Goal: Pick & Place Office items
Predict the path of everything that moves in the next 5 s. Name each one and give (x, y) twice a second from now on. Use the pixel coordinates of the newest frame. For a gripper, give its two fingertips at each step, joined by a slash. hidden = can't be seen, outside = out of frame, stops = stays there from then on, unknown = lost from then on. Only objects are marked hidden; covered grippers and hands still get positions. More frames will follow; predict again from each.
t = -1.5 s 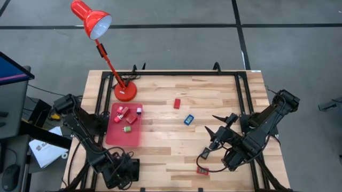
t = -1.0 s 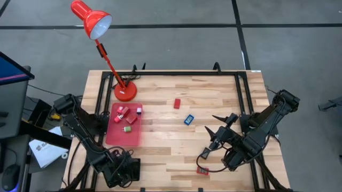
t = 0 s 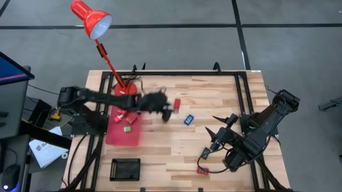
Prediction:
red digital thermometer: (177, 103) (177, 103) (177, 103) (177, 103) hidden (177, 100) (169, 104) (143, 132) (130, 157) (129, 168) (131, 168)
robot's left gripper: (171, 105)/(175, 111) (176, 103)/(180, 107) (173, 103)/(178, 108) (175, 103)/(181, 108) (174, 104)/(180, 109) (172, 105)/(176, 107) (166, 105)/(170, 109) (139, 134)/(141, 138) (124, 160)/(125, 164) (125, 171)/(127, 176) (128, 169)/(130, 174)
robot's right gripper: (206, 127)/(212, 116) (207, 129)/(213, 118) (209, 132)/(214, 121) (209, 132)/(214, 121) (209, 134)/(215, 123) (211, 137)/(216, 126) (210, 137)/(215, 126) (208, 134)/(214, 123) (205, 128)/(212, 117) stops

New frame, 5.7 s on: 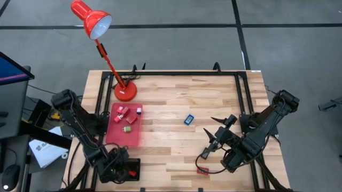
robot's left gripper: (126, 165)/(129, 172) (139, 154)/(139, 162) (164, 146)/(164, 154) (185, 123)/(187, 133) (189, 117)/(193, 126) (183, 116)/(189, 124) (184, 116)/(189, 124) (187, 117)/(188, 127) (154, 121)/(152, 134) (143, 121)/(140, 134) (143, 123)/(140, 136)
robot's right gripper: (204, 128)/(211, 118) (204, 127)/(211, 117) (207, 126)/(214, 117) (210, 132)/(216, 121) (210, 133)/(216, 123) (211, 134)/(216, 124) (210, 135)/(216, 124) (211, 136)/(216, 125) (199, 135)/(203, 124) (194, 115)/(201, 109) (196, 120)/(202, 114)

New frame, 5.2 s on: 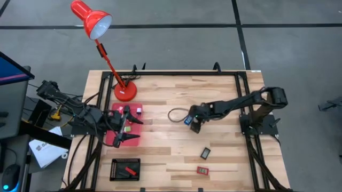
blue digital thermometer: (189, 119) (186, 121) (186, 122) (185, 122) (185, 122) (185, 123) (186, 128) (186, 136) (183, 132) (179, 127) (175, 123)
robot's left gripper: (144, 123)/(141, 136) (144, 124)/(141, 136) (144, 124)/(141, 137) (144, 125)/(141, 137) (144, 125)/(141, 137) (144, 125)/(141, 137) (144, 125)/(141, 137) (144, 125)/(141, 137) (147, 125)/(145, 136) (162, 122)/(162, 133) (168, 122)/(170, 135)
robot's right gripper: (192, 124)/(195, 116) (189, 121)/(188, 112) (191, 125)/(186, 117) (189, 125)/(183, 117) (189, 124)/(184, 116) (191, 125)/(187, 118) (191, 126)/(189, 122) (191, 134)/(189, 130) (185, 131)/(183, 126) (184, 120)/(183, 114) (180, 122)/(179, 116)

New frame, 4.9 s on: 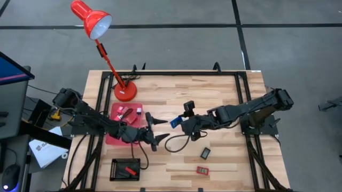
blue digital thermometer: (176, 122) (172, 125) (169, 125) (169, 125) (168, 124) (168, 124) (161, 130) (145, 146) (130, 163) (130, 165) (134, 164)
robot's left gripper: (168, 122)/(170, 134) (167, 119)/(170, 134) (167, 118)/(171, 132) (168, 119)/(171, 133) (169, 121)/(171, 132) (169, 122)/(171, 129) (167, 118)/(169, 125) (149, 123)/(150, 130) (131, 161)/(129, 166) (135, 163)/(136, 169) (135, 163)/(136, 169)
robot's right gripper: (181, 122)/(179, 116) (176, 125)/(174, 119) (173, 126)/(172, 120) (172, 125)/(171, 119) (172, 125)/(170, 119) (172, 125)/(170, 119) (171, 125)/(170, 115) (178, 117)/(178, 108) (183, 122)/(183, 112) (185, 128)/(185, 118) (188, 132)/(188, 122)

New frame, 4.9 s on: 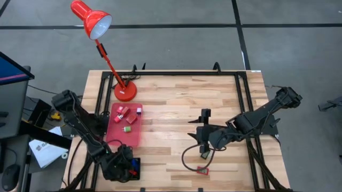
black digital thermometer: (205, 153) (205, 153) (205, 153) hidden hidden hidden (193, 150) (189, 148) (187, 151) (179, 148) (170, 139)
robot's left gripper: (136, 162)/(136, 168) (135, 161)/(135, 170) (146, 158)/(143, 170) (154, 147)/(149, 159) (153, 148)/(148, 160) (153, 148)/(148, 160) (153, 147)/(148, 160) (156, 124)/(156, 135) (167, 137)/(164, 152) (166, 125)/(167, 140) (165, 122)/(169, 136)
robot's right gripper: (188, 132)/(188, 122) (189, 133)/(189, 122) (198, 135)/(200, 126) (212, 155)/(211, 146) (207, 155)/(202, 148) (208, 160)/(204, 155) (197, 154)/(194, 149) (187, 148)/(185, 142) (186, 152)/(182, 145) (178, 155)/(175, 148) (169, 142)/(166, 136)

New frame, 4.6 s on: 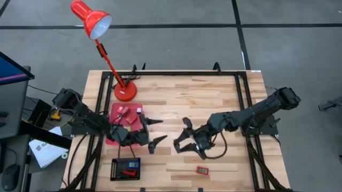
black digital thermometer: (177, 147) (168, 138) (165, 133) (163, 130) (163, 129) (163, 128) (161, 125) (153, 123) (142, 144) (138, 154) (135, 160)
robot's left gripper: (164, 122)/(167, 136) (164, 120)/(169, 134) (164, 119)/(169, 132) (164, 121)/(168, 131) (165, 122)/(168, 130) (165, 122)/(167, 128) (161, 117)/(164, 123) (153, 114)/(156, 120) (143, 143)/(142, 150) (124, 162)/(124, 167) (123, 168)/(124, 173)
robot's right gripper: (177, 152)/(174, 146) (168, 141)/(165, 135) (163, 135)/(161, 129) (163, 134)/(161, 128) (163, 133)/(161, 127) (163, 133)/(161, 127) (165, 135)/(163, 128) (173, 143)/(169, 134) (186, 151)/(181, 142) (193, 154)/(189, 145) (200, 159)/(197, 149)

